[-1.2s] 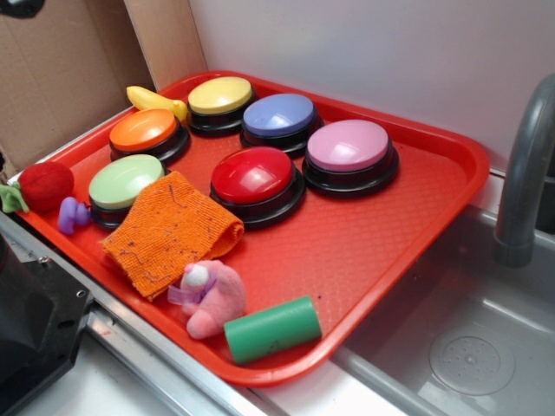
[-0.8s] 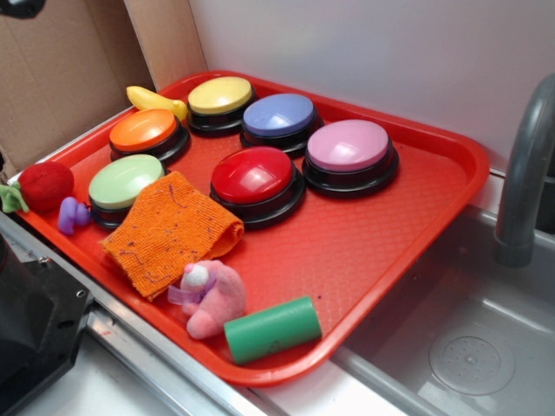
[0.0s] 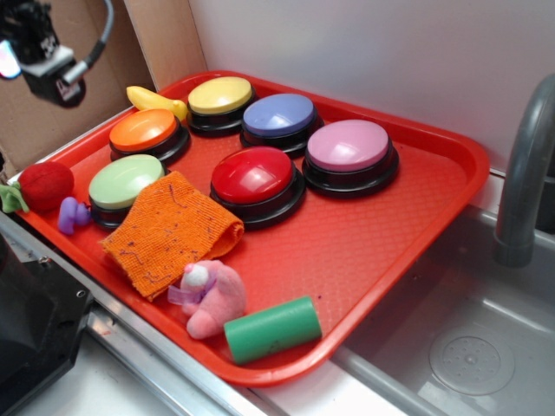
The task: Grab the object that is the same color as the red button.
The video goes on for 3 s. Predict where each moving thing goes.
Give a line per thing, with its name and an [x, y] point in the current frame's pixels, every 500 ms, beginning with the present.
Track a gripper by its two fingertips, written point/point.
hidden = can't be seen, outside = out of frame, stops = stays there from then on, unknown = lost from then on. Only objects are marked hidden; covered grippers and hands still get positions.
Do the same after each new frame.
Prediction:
red plush radish with green leaves: [40, 187] [39, 187] [37, 187] [45, 168] [59, 138] [73, 108] [82, 90]
small purple toy: [74, 214] [73, 214] [72, 214] [70, 213] [67, 212] [65, 211] [63, 210]
robot's right gripper: [15, 80]/[66, 100] outside/[48, 146] [13, 165]/[59, 184] [24, 178]/[69, 195] [28, 185]/[61, 195] [34, 129]/[71, 134] [129, 87]/[162, 93]

